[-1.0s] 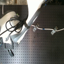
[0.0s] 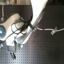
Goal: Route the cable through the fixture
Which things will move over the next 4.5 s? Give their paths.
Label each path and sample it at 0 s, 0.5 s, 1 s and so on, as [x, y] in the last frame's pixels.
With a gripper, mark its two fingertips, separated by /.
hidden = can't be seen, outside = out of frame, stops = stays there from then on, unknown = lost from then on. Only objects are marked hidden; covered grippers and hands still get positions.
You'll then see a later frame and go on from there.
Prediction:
white cable: [23, 28] [23, 28] [23, 28] [23, 28] [23, 28] [23, 27] [23, 27] [23, 27] [23, 27] [23, 27]
robot's right gripper: [14, 34]/[14, 33] [15, 34]/[15, 34] [17, 34]/[17, 34] [18, 33]/[19, 32] [17, 31]/[18, 30] [18, 28]/[19, 28] [21, 28]/[21, 27] [20, 26]/[21, 26] [20, 26]/[20, 26] [18, 24]/[18, 24]

